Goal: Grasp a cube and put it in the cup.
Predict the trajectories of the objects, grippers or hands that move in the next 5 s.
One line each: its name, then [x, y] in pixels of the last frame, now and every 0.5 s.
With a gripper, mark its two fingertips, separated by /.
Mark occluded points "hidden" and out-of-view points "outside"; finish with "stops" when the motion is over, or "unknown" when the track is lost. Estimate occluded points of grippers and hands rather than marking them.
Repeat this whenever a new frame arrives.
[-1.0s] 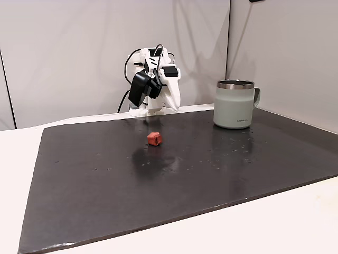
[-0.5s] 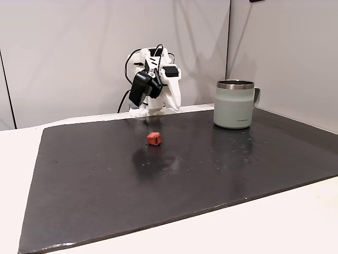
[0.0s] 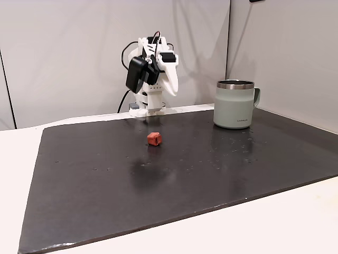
small red cube: [154, 139] [154, 139] [154, 139] [154, 139] [154, 139] [154, 139] [154, 139] [157, 137] [159, 114] [171, 68] [207, 58]
white robot gripper: [175, 95]/[173, 94] [172, 81]/[171, 81] [165, 95]/[165, 93] [157, 106]/[160, 103] [143, 113]/[155, 110] [143, 130]/[157, 122] [147, 147]/[160, 135] [153, 142]/[160, 135] [155, 119]/[161, 113] [170, 70]/[171, 67] [209, 57]/[203, 58]

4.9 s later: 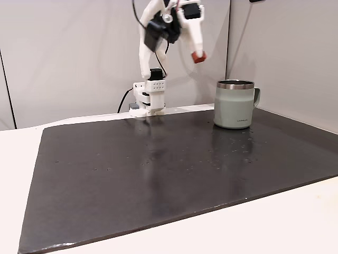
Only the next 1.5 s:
small red cube: [199, 57] [232, 63] [233, 69] hidden
white robot gripper: [200, 56]/[195, 56] [237, 63]/[227, 65] [241, 70]/[228, 73] [248, 69]/[226, 74]

